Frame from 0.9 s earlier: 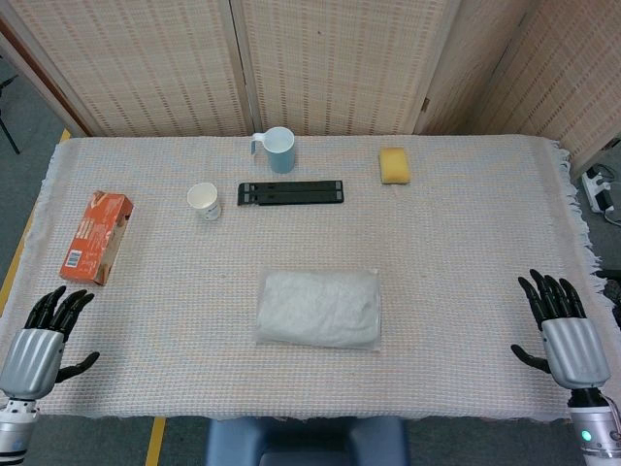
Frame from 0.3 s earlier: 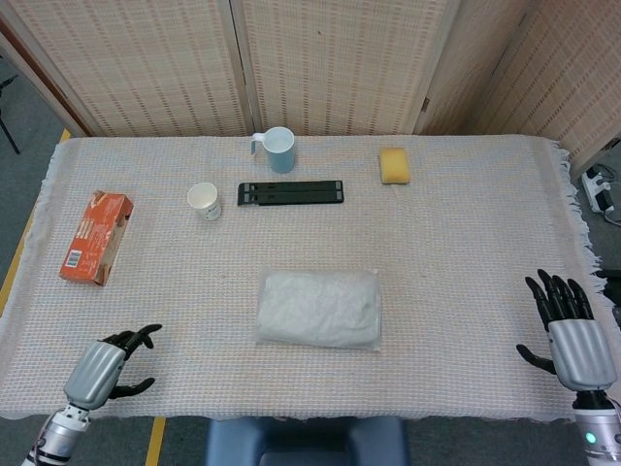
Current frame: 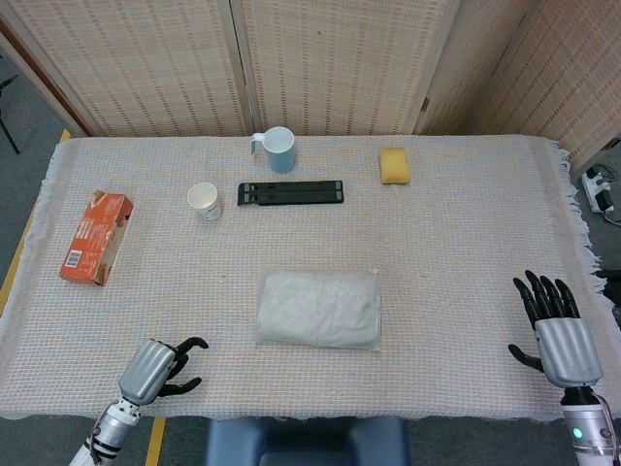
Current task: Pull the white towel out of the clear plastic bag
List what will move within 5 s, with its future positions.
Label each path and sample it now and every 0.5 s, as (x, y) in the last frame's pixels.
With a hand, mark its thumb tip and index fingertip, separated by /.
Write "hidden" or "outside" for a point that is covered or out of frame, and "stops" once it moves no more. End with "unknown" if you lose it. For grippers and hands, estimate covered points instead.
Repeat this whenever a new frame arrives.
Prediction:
left hand: (200, 380)/(208, 347) (231, 344)/(235, 330) (248, 349)/(252, 326) (258, 342)/(261, 324) (264, 335)/(264, 330) (264, 337)/(264, 333) (263, 337)/(263, 333) (262, 335)/(261, 331) (260, 333)/(260, 330) (259, 331)/(259, 327) (254, 325)/(254, 322)
right hand: (509, 346)/(514, 279) (509, 346)/(513, 279) (508, 346)/(511, 280) (509, 346)/(512, 279) (509, 345)/(512, 278) (477, 342)/(474, 280) (420, 326)/(416, 301) (387, 322)/(386, 304) (377, 329)/(374, 300) (373, 332)/(370, 300) (380, 324)/(376, 304)

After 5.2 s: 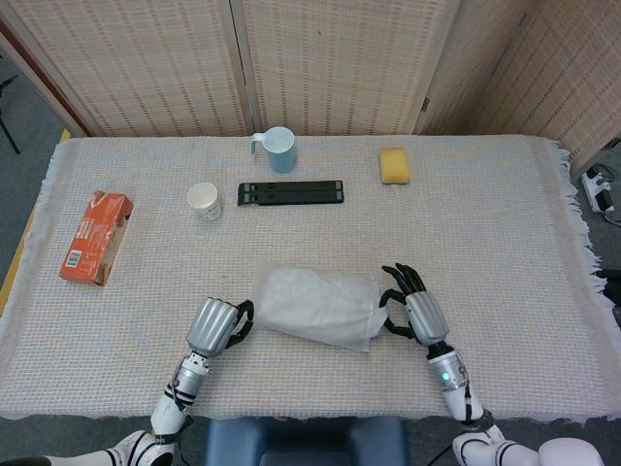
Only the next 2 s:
white towel: (321, 307) (364, 306) (407, 300) (433, 296) (433, 301)
clear plastic bag: (314, 305) (285, 298) (257, 292) (249, 294) (249, 292)
left hand: (250, 322)/(250, 318) (218, 308)/(218, 304) (192, 306)/(193, 291) (190, 322)/(195, 282) (168, 355)/(175, 289)
right hand: (385, 319)/(381, 307) (431, 304)/(427, 291) (475, 293)/(471, 268) (502, 297)/(500, 244) (516, 338)/(521, 270)

